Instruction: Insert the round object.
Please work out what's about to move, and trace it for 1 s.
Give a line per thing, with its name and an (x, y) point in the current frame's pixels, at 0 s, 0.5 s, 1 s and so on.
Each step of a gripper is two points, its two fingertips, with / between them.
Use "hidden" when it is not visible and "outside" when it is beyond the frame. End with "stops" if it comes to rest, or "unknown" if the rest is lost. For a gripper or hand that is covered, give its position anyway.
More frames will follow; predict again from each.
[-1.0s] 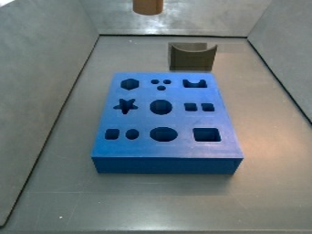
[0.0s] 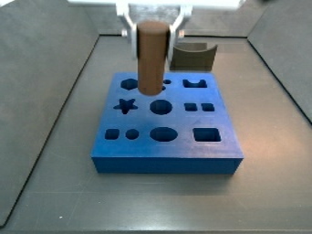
brown cylindrical peg: (152, 58) (160, 76) (164, 92)
robot gripper: (135, 58)/(170, 59) (145, 76)/(176, 78) (150, 94)/(179, 95)

